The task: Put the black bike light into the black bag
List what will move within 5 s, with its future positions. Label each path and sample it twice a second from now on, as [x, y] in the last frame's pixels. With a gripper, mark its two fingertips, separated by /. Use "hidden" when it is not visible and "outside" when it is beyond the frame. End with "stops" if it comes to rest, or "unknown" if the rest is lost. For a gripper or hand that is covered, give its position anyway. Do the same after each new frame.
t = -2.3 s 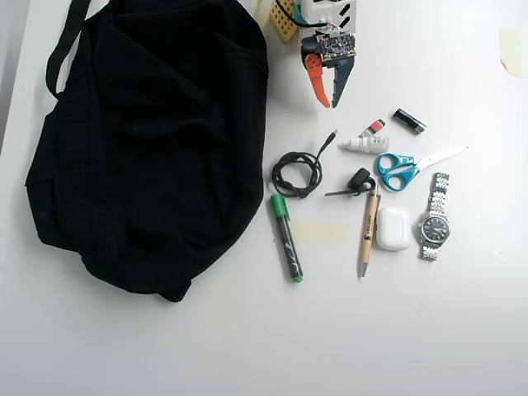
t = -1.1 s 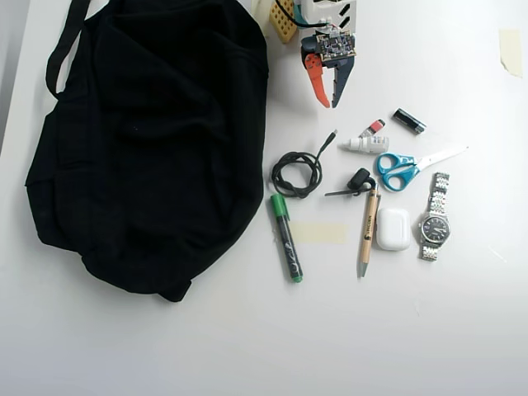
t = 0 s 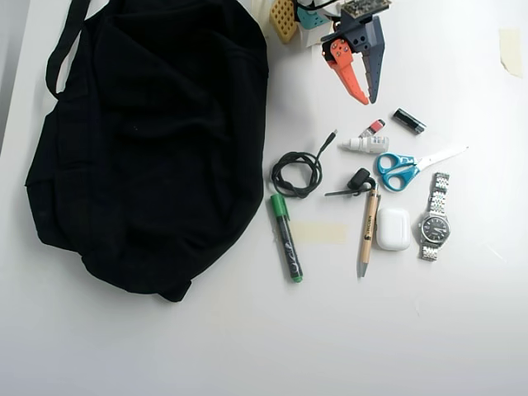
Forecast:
robot gripper: [366, 103]/[373, 102] [361, 129]/[375, 125] [355, 155]/[377, 147] [346, 174]/[376, 162] [333, 190]/[373, 172] [316, 176]/[356, 159] [317, 188]/[359, 170] [349, 186]/[391, 166] [345, 188]/[389, 169] [339, 190]/[386, 171] [328, 192]/[376, 174]

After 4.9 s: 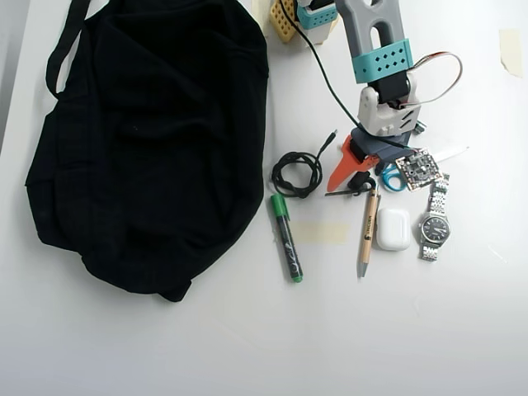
black bike light: [356, 183] [356, 183] [356, 183] [358, 185] [361, 187] [361, 187] [349, 177] [337, 166] [295, 146] [244, 122] [204, 104]
robot gripper: [329, 191]/[377, 174] [323, 192]/[371, 176] [325, 194]/[372, 177] [337, 194]/[373, 179] [351, 193]/[375, 181] [351, 193]/[375, 181] [339, 183]/[363, 173] [327, 174]/[352, 164] [283, 152]/[309, 150] [230, 128]/[257, 133] [179, 110]/[207, 123]

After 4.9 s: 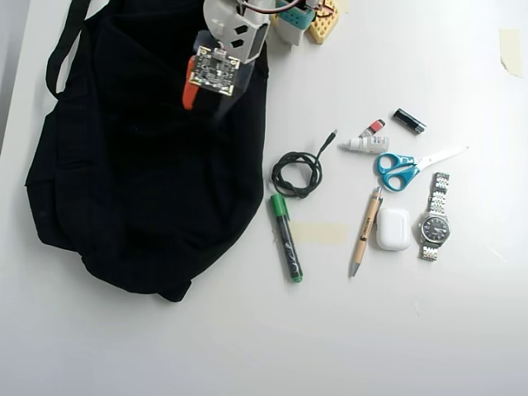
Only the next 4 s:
black bike light: [204, 104] hidden hidden [144, 152] stops
robot gripper: [187, 108]/[216, 120] [148, 118]/[171, 133] [174, 82]/[203, 95] [245, 15]/[286, 23] outside [362, 65]/[369, 64] [344, 107]/[351, 106] [334, 107]/[341, 107] [324, 107]/[331, 107]

